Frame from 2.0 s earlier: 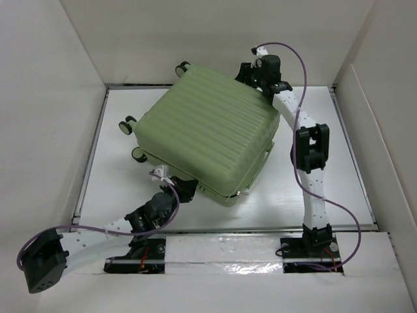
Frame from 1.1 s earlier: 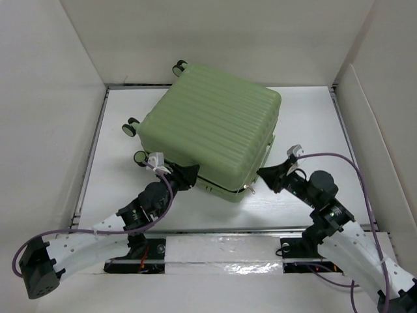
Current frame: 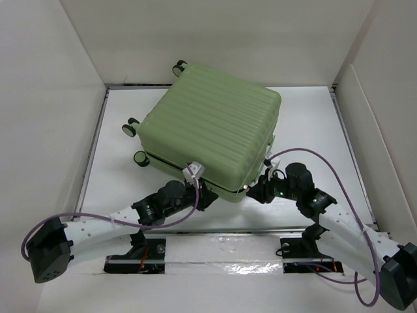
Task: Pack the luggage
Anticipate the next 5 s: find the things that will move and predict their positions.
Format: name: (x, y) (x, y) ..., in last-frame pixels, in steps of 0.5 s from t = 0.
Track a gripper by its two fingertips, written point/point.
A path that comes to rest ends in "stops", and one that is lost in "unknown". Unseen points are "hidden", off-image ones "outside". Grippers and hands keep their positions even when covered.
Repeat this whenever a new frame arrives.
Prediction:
green hard-shell suitcase: (207, 132) (207, 132) (208, 131) (209, 128) (208, 127) (208, 127) (208, 127) (213, 128) (229, 130) (241, 133) (250, 130)
robot's left gripper: (216, 194)/(218, 195) (227, 193)/(228, 194) (230, 190)/(231, 191) (220, 178)/(232, 183) (128, 125)/(142, 109) (125, 122)/(136, 104) (133, 113)/(141, 100) (132, 117)/(136, 108) (175, 149)/(181, 144) (180, 161)/(186, 156) (223, 164)/(231, 162)
robot's right gripper: (246, 193)/(248, 190) (246, 190)/(246, 190) (244, 200)/(244, 200) (229, 191)/(229, 191) (220, 194)/(220, 194) (219, 195)/(219, 195) (219, 196)/(219, 196) (223, 192)/(223, 192) (242, 180)/(242, 180) (195, 193)/(195, 193) (236, 189)/(236, 189)

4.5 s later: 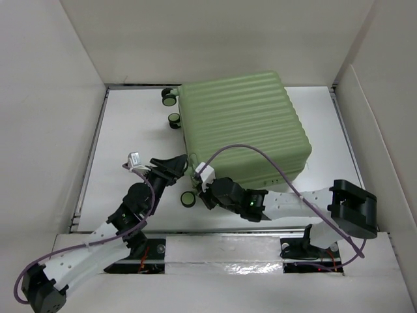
green hard-shell suitcase: (240, 133) (249, 130) (258, 127) (265, 124) (265, 127) (265, 127) (265, 127) (259, 122) (250, 116) (247, 122) (246, 132)
robot's left gripper: (180, 160)/(186, 156) (220, 165)/(227, 163) (244, 152)/(253, 153) (171, 110)/(191, 106) (166, 115)/(187, 122) (178, 105)/(197, 115) (191, 106)/(198, 111) (185, 112)/(196, 115) (186, 136)/(198, 136) (205, 147)/(215, 147) (189, 159)/(199, 158)
robot's right gripper: (195, 192)/(195, 192) (234, 189)/(234, 189) (242, 178)/(242, 178) (244, 185)/(244, 185) (246, 189)/(246, 189) (246, 189)/(246, 189) (247, 190)/(247, 190) (257, 184)/(257, 184) (273, 168)/(273, 168) (239, 170)/(239, 170) (183, 171)/(183, 171)

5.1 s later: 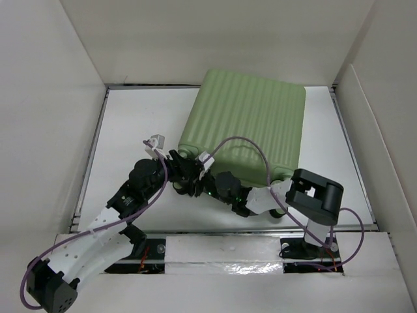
green hard-shell suitcase: (246, 135) (250, 133) (255, 130) (259, 128) stops
robot's left gripper: (188, 163)/(197, 162) (192, 167)/(201, 167) (203, 165)/(212, 165) (216, 171)/(231, 175) (212, 168)/(228, 175) (210, 169)/(223, 174) (207, 168)/(217, 171) (201, 165)/(210, 167) (201, 187)/(205, 188) (206, 176)/(212, 177) (210, 174)/(212, 174)
robot's right gripper: (178, 180)/(182, 175) (253, 147)/(253, 147) (290, 112)/(309, 113) (288, 99)/(307, 100) (246, 158)/(246, 158) (215, 188)/(227, 172) (205, 177)/(219, 164) (208, 168)/(217, 160) stops

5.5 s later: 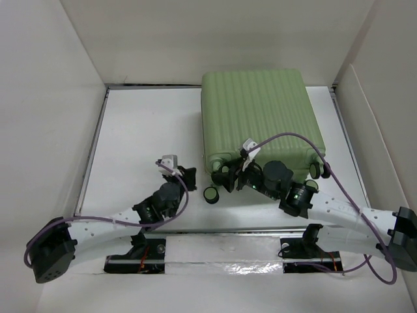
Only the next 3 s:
robot's left gripper: (193, 167)/(195, 167) (189, 155)/(191, 155) (200, 179)/(208, 184) (208, 174)/(213, 177) (205, 169)/(207, 170) (181, 150)/(195, 148) (150, 146)/(169, 137)
robot's right gripper: (214, 173)/(223, 163) (217, 176)/(225, 165) (219, 176)/(227, 166) (218, 176)/(227, 166) (218, 176)/(226, 166) (209, 173)/(218, 162) (198, 177)/(212, 153)

